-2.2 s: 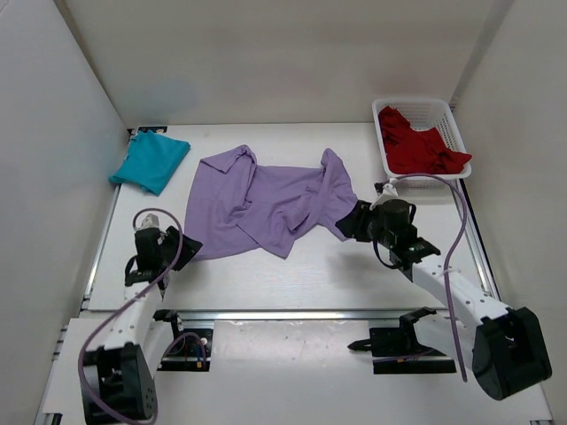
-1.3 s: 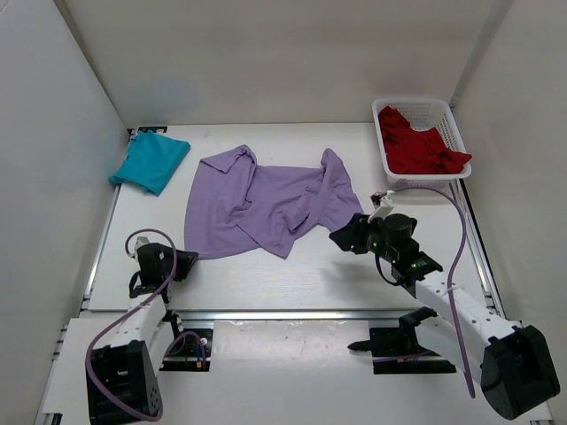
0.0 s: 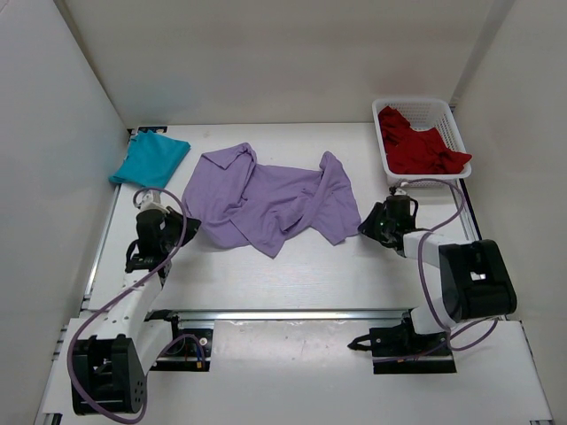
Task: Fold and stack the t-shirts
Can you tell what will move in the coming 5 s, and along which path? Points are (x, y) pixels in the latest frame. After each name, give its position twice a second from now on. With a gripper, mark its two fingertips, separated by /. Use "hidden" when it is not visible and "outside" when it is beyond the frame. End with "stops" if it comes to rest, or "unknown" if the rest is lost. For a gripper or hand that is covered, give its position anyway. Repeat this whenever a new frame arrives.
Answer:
purple t-shirt: (268, 199) (277, 198) (273, 202) (278, 224) (286, 153) (286, 110) (279, 194) (278, 210) (278, 204) (277, 195) (274, 190)
robot's left gripper: (199, 221)/(199, 221) (202, 159)/(202, 159) (142, 92)/(142, 92) (179, 145)/(179, 145) (157, 49)/(157, 49) (150, 106)/(150, 106) (180, 237)/(180, 237) (188, 249)/(188, 249) (174, 233)/(174, 233) (170, 221)/(170, 221) (166, 229)/(170, 217)
robot's right gripper: (360, 227)/(364, 229) (372, 170)/(375, 171) (412, 71)/(416, 71) (382, 100)/(385, 99) (429, 16)/(432, 16) (412, 93)/(415, 93) (394, 234)/(396, 235) (379, 252)/(381, 252) (374, 209)/(376, 210) (369, 173)/(370, 174) (359, 156)/(368, 160)

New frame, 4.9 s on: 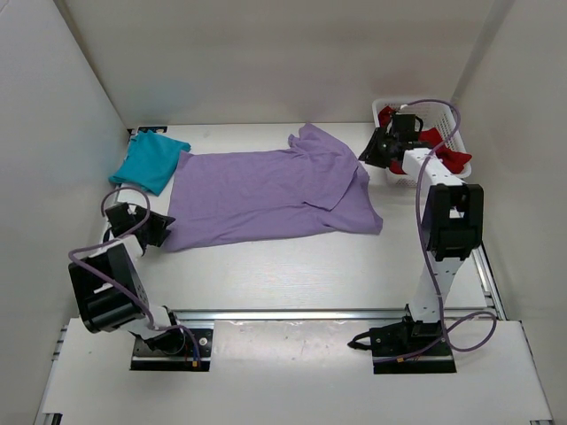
purple t-shirt: (274, 190) (274, 190) (274, 190) (274, 190) (274, 190) (274, 190) (273, 189) (273, 189) (274, 189) (279, 197) (284, 210)
robot's left gripper: (168, 230)/(172, 219) (171, 249)/(176, 238) (180, 248)/(183, 241) (182, 242)/(182, 242) (181, 241)/(181, 241) (184, 240)/(184, 240) (183, 240)/(183, 240) (183, 239)/(183, 239) (187, 238)/(187, 238) (184, 242)/(184, 242) (184, 253)/(184, 253)
robot's right gripper: (360, 157)/(367, 160) (365, 205)/(367, 206) (374, 233)/(382, 238) (372, 213)/(382, 219) (368, 212)/(374, 215) (369, 216)/(371, 217) (369, 191)/(371, 192) (374, 197)/(386, 203) (377, 217)/(387, 224) (383, 229)/(385, 231) (389, 248)/(394, 254)

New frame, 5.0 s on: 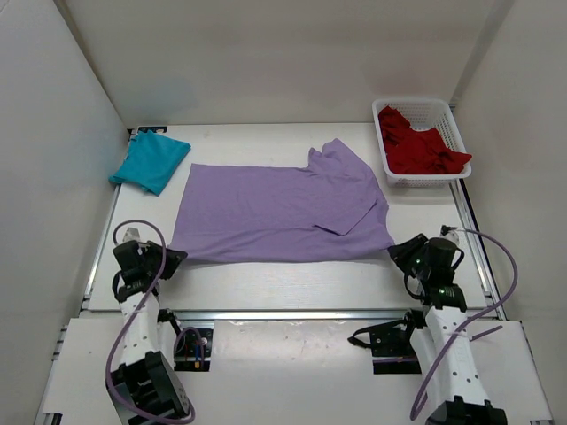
purple t-shirt: (284, 210) (284, 210) (284, 211) (284, 211) (284, 211) (284, 211) (284, 211) (284, 212) (284, 216) (284, 229) (283, 236)
robot's left gripper: (184, 253)/(184, 253) (192, 245)/(198, 240) (259, 252)/(267, 250) (264, 257)/(272, 256) (263, 254)/(270, 253) (263, 253)/(270, 252) (261, 255)/(268, 253) (262, 251)/(270, 250) (247, 254)/(254, 252) (239, 272)/(245, 271) (232, 205)/(252, 196)
robot's right gripper: (389, 248)/(394, 254) (363, 241)/(366, 242) (340, 236)/(347, 238) (339, 228)/(348, 230) (334, 230)/(344, 231) (337, 232)/(339, 232) (324, 200)/(329, 199) (326, 208)/(328, 208) (329, 248)/(332, 248) (327, 276)/(331, 276) (339, 185)/(344, 186)

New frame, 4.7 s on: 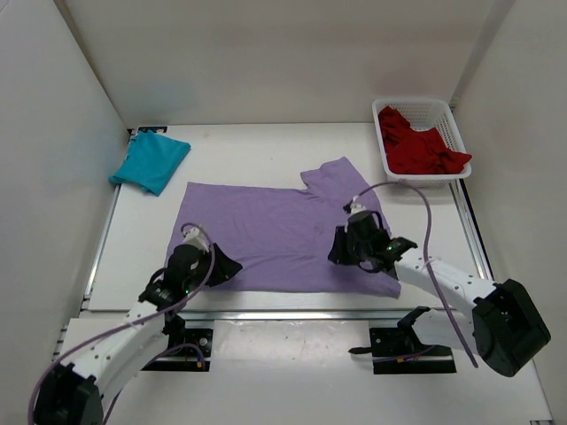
purple t-shirt: (283, 236) (283, 236) (283, 236) (283, 236) (283, 236) (283, 236) (283, 236) (281, 238) (279, 245) (279, 252) (279, 256)
robot's left gripper: (234, 268)/(241, 265) (224, 196)/(242, 184) (206, 179)/(213, 174) (189, 180)/(201, 174) (182, 185)/(194, 179) (189, 184)/(191, 183) (191, 185)/(191, 185) (195, 181)/(195, 181) (187, 183)/(187, 183) (174, 200)/(174, 200) (167, 232)/(170, 229)
robot's right gripper: (329, 257)/(334, 257) (342, 171)/(349, 173) (337, 146)/(346, 147) (340, 158)/(345, 158) (338, 158)/(340, 158) (335, 159)/(337, 159) (331, 156)/(333, 156) (339, 188)/(341, 189) (355, 194)/(358, 195) (381, 222)/(383, 223) (377, 254)/(380, 254)

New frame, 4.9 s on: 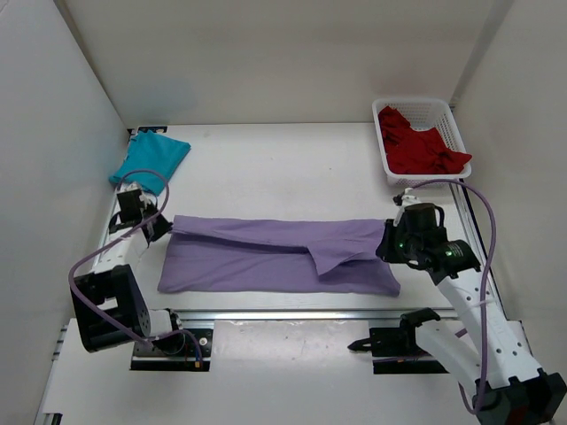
purple t-shirt: (279, 256) (279, 256) (279, 256) (279, 256) (279, 256) (279, 256) (279, 254) (265, 231) (249, 204) stops
robot's left gripper: (169, 227)/(169, 227) (178, 214)/(188, 206) (240, 252)/(250, 250) (238, 256)/(248, 254) (239, 257)/(249, 255) (238, 248)/(247, 246) (261, 248)/(270, 248) (259, 250)/(267, 251) (250, 250)/(257, 250) (229, 240)/(231, 239) (227, 244)/(232, 243)
robot's right gripper: (378, 252)/(380, 252) (376, 256)/(379, 256) (316, 276)/(323, 272) (318, 278)/(325, 275) (319, 275)/(321, 274) (311, 277)/(316, 275) (337, 238)/(339, 238) (289, 168)/(291, 168) (264, 132)/(268, 131) (284, 246)/(297, 243) (254, 230)/(263, 231)

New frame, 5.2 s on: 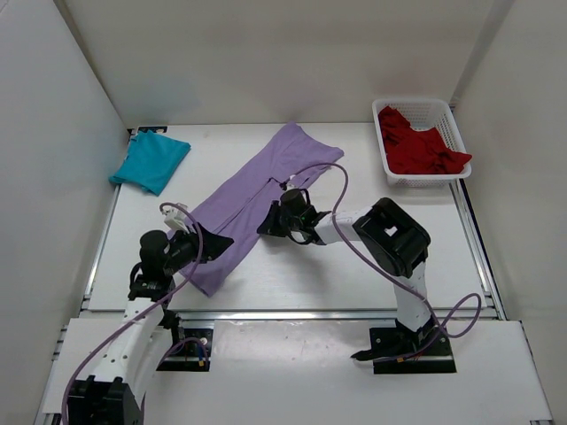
purple t-shirt: (252, 203) (278, 209) (299, 214) (299, 215) (299, 220) (303, 203) (305, 193) (306, 190) (307, 195) (309, 205) (310, 207)
robot's left gripper: (224, 240)/(232, 240) (238, 252)/(246, 251) (238, 278)/(253, 281) (246, 282)/(253, 283) (246, 294)/(246, 294) (258, 221)/(258, 221) (271, 192)/(271, 192) (263, 179)/(269, 177) (279, 221)/(281, 221) (262, 263)/(264, 263) (277, 232)/(280, 232)
robot's right gripper: (259, 230)/(261, 230) (325, 220)/(331, 222) (327, 274)/(338, 275) (327, 298)/(330, 298) (320, 318)/(322, 318) (338, 239)/(340, 240) (341, 200)/(343, 201) (340, 190)/(345, 193) (320, 230)/(322, 231) (328, 259)/(330, 259) (311, 238)/(313, 238)

